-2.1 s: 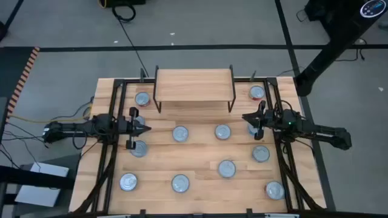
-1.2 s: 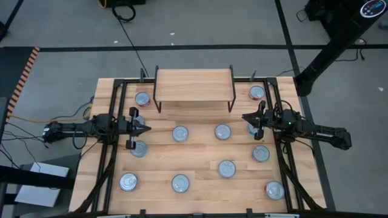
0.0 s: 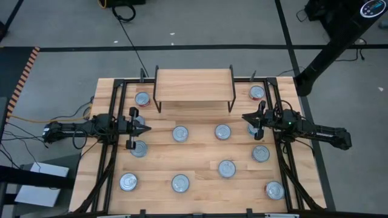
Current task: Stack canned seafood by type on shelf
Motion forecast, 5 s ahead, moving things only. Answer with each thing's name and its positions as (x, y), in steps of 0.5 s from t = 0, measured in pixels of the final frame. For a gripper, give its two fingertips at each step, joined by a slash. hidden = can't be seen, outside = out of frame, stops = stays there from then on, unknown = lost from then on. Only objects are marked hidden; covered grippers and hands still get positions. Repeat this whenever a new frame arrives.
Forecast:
blue-label seafood can: (180, 183) (180, 183) (180, 183) (180, 183) (180, 183) (180, 183) (180, 183) (180, 179) (181, 171) (183, 166) (183, 165)
robot's left gripper: (151, 129)/(151, 130) (151, 129)/(151, 130) (151, 129)/(151, 130) (151, 128)/(151, 129) (150, 126)/(150, 127) (148, 125)/(148, 126) (148, 125)/(148, 126) (148, 125)/(148, 126) (151, 130)/(151, 131) (155, 134)/(155, 134) (158, 135)/(158, 135)
robot's right gripper: (241, 117)/(242, 115) (248, 111)/(248, 109) (242, 119)/(242, 118) (230, 128)/(230, 128) (209, 142)/(209, 142) (191, 161)/(190, 159) (184, 177)/(184, 177) (181, 180)/(181, 179) (183, 166)/(184, 166) (179, 165)/(179, 164) (190, 171)/(190, 170)

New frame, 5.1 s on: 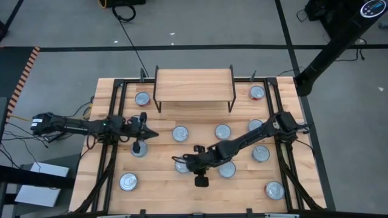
blue-label seafood can: (183, 165) (183, 165) (183, 165) (183, 165) (184, 164) (184, 163) (183, 167) (184, 172) (186, 178) stops
robot's left gripper: (159, 135)/(159, 136) (162, 139)/(162, 140) (171, 150)/(170, 151) (180, 153)/(179, 154) (185, 157)/(184, 157) (184, 157)/(184, 158) (184, 159)/(183, 159) (182, 162)/(182, 163) (181, 164)/(180, 164) (186, 166)/(185, 166) (185, 168)/(185, 168)
robot's right gripper: (192, 173)/(192, 171) (194, 174)/(194, 173) (192, 175)/(192, 174) (188, 174)/(188, 173) (188, 171)/(188, 171) (186, 168)/(186, 168) (184, 163)/(184, 163) (186, 158)/(186, 157) (190, 174)/(190, 173) (194, 189)/(194, 189) (191, 183)/(191, 183)

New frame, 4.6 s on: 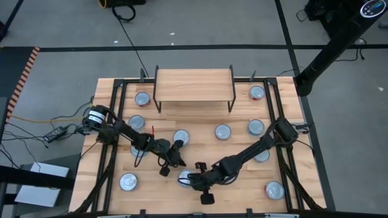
blue-label seafood can: (186, 178) (185, 178) (184, 177) (184, 177) (183, 176) (182, 173) (178, 176) (168, 189) (160, 200) (159, 202) (161, 198)
silver-top seafood can: (181, 137) (181, 138) (181, 139) (181, 137) (181, 137) (181, 136) (179, 135) (175, 133) (171, 131) stops
robot's left gripper: (186, 165)/(185, 166) (185, 167)/(185, 168) (184, 167)/(184, 168) (185, 165)/(185, 166) (185, 166)/(185, 167) (185, 165)/(184, 166) (184, 166)/(184, 167) (183, 167)/(182, 168) (182, 165)/(182, 166) (167, 168)/(167, 169) (152, 183)/(152, 184)
robot's right gripper: (194, 189)/(194, 188) (191, 182)/(191, 182) (189, 175)/(189, 175) (191, 190)/(191, 189) (187, 184)/(187, 184) (187, 176)/(187, 176) (182, 167)/(182, 167) (185, 164)/(185, 163) (185, 166)/(185, 166) (188, 169)/(188, 168) (186, 182)/(186, 175)

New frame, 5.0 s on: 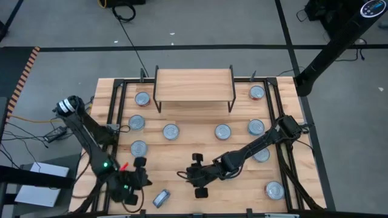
blue-label seafood can: (161, 198) (167, 193) (171, 187) (175, 182) (176, 180) (176, 179) (175, 151) (187, 102) (201, 75) (210, 70) (214, 70)
robot's left gripper: (152, 183)/(152, 184) (154, 190)/(154, 191) (154, 186)/(154, 186) (157, 185)/(157, 186) (158, 186)/(158, 187) (158, 187)/(158, 188) (164, 178)/(164, 179) (169, 171)/(169, 172) (171, 165)/(172, 166) (178, 155)/(178, 156) (178, 156)/(179, 156)
robot's right gripper: (186, 182)/(186, 175) (179, 193)/(175, 181) (178, 188)/(173, 176) (178, 185)/(172, 173) (180, 184)/(174, 173) (179, 182)/(176, 176) (172, 162)/(171, 155) (190, 91)/(192, 87) (201, 72)/(204, 71) (210, 70)/(214, 69) (213, 68)/(218, 68)

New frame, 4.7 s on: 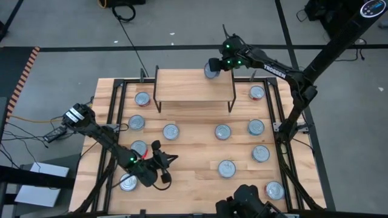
blue-label seafood can: (212, 70) (215, 70) (217, 71) (219, 71) stops
robot's left gripper: (178, 155)/(178, 156) (178, 156)/(179, 156) (179, 156)/(179, 157) (179, 156)/(179, 157) (179, 156)/(179, 157) (181, 155)/(182, 156) (184, 153)/(184, 154) (182, 149)/(182, 149) (171, 149)/(171, 150) (176, 153)/(176, 154) (171, 148)/(171, 148)
robot's right gripper: (212, 69)/(216, 69) (214, 69)/(221, 69) (218, 68)/(224, 68) (221, 71)/(228, 70) (220, 73)/(223, 71) (217, 73)/(218, 73) (219, 73)/(219, 73) (210, 94)/(210, 94) (210, 122)/(210, 122) (218, 142)/(218, 142) (222, 154)/(222, 154)

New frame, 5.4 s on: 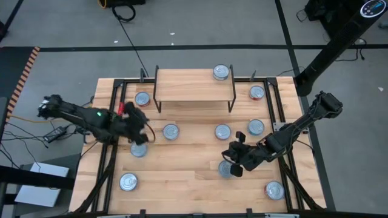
robot's left gripper: (149, 120)/(149, 120) (138, 102)/(138, 102) (136, 94)/(136, 94) (137, 93)/(137, 93) (140, 92)/(141, 93) (137, 89)/(140, 91) (140, 91)/(143, 92) (139, 95)/(139, 95) (138, 95)/(140, 96) (139, 96)/(140, 96) (136, 93)/(136, 93)

